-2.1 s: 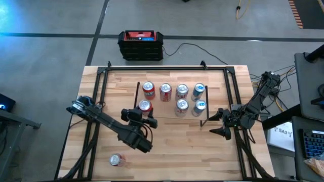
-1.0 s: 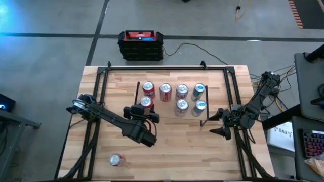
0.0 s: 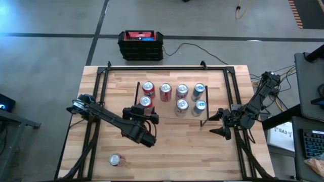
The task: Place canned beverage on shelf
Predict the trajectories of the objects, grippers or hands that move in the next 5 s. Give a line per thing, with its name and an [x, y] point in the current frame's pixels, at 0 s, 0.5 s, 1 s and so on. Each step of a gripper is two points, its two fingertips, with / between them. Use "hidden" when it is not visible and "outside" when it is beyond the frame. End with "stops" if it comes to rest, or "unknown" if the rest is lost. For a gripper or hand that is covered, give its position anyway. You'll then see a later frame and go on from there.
robot's left gripper: [141, 103]/[154, 106] [137, 124]/[152, 125] [119, 159]/[135, 154] [111, 168]/[126, 158] [113, 169]/[126, 158] [107, 165]/[120, 155] [111, 164]/[123, 156] [113, 163]/[122, 156] [122, 159]/[131, 155] [134, 147]/[144, 146] [141, 138]/[151, 142]

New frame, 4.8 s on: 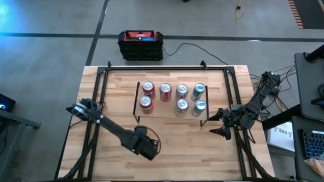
silver and red soda can: hidden hidden hidden hidden [150, 137] [152, 137] [155, 138] [158, 140] [161, 140] [162, 140] [164, 139]
robot's left gripper: [140, 141]/[150, 143] [145, 135]/[154, 140] [146, 134]/[155, 139] [145, 135]/[157, 140] [143, 137]/[156, 139] [146, 133]/[159, 137] [152, 131]/[165, 137] [153, 137]/[166, 141] [156, 138]/[167, 141] [158, 138]/[167, 140] [160, 137]/[170, 140]

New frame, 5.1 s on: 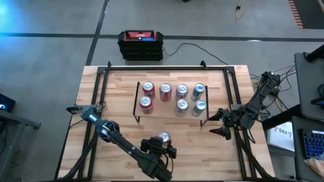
silver and red soda can: [165, 139] [166, 134] [167, 127] [169, 117] [168, 113] [168, 110] stops
robot's left gripper: [160, 136]/[171, 139] [161, 131]/[172, 136] [163, 121]/[174, 126] [164, 113]/[174, 116] [163, 110]/[174, 113] [163, 107]/[174, 110] [163, 105]/[173, 107] [161, 105]/[175, 108] [160, 109]/[175, 111] [155, 125]/[170, 126] [149, 145]/[163, 150]

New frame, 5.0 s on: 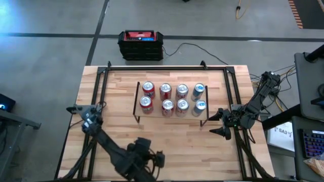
robot's left gripper: [149, 145]/[163, 150] [160, 149]/[170, 162] [173, 140]/[181, 156] [156, 127]/[160, 142] [131, 103]/[135, 116] [128, 96]/[132, 108] [125, 90]/[132, 100] [119, 81]/[129, 90] [120, 81]/[129, 90] [116, 79]/[125, 88] [115, 82]/[124, 90]

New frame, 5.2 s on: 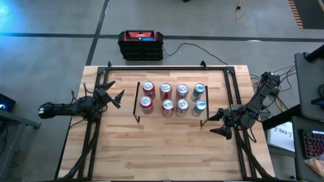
robot's right gripper: [209, 130]/[207, 120] [208, 126]/[207, 116] [208, 126]/[207, 116] [208, 126]/[207, 116] [208, 126]/[207, 116] [208, 126]/[207, 116] [207, 125]/[206, 116] [205, 120]/[206, 111] [204, 117]/[205, 108] stops

